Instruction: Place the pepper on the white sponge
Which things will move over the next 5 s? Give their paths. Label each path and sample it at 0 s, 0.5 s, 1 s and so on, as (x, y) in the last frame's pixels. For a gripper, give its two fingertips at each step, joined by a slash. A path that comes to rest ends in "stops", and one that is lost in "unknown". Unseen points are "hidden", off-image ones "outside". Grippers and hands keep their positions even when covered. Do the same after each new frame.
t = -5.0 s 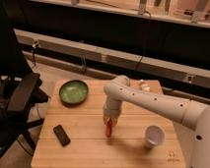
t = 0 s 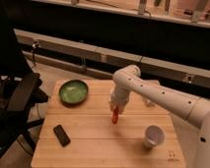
red pepper: (115, 115) (115, 113) (115, 112) (115, 111) (115, 109) (115, 108) (115, 106) (115, 105) (115, 103) (115, 102) (115, 101)
robot's right gripper: (117, 114)/(113, 112) (120, 112)/(115, 111) (119, 110)/(115, 109) (119, 108)/(114, 106) (118, 106)/(114, 104) (118, 105)/(114, 103) (117, 103)/(113, 101) (117, 102)/(113, 100) (117, 101)/(113, 99) (117, 100)/(113, 98) (118, 100)/(114, 98)

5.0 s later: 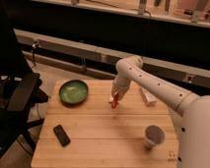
red pepper: (115, 101) (115, 100) (115, 100) (115, 99) (115, 99) (115, 98) (115, 98) (115, 97) stops
robot's right gripper: (118, 100)/(114, 98) (117, 99)/(113, 97) (117, 99)/(113, 96) (117, 98)/(113, 96) (117, 97)/(113, 95) (117, 97)/(113, 95) (117, 97)/(113, 95) stops

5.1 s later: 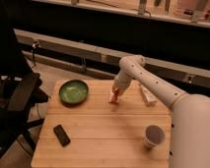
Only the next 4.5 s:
robot's right gripper: (117, 96)/(114, 93) (117, 95)/(114, 93) (117, 95)/(114, 93) (117, 95)/(114, 93) (117, 95)/(113, 92) (117, 95)/(113, 92) (117, 94)/(113, 92) (117, 94)/(113, 92) (119, 96)/(109, 91) (123, 98)/(106, 88)

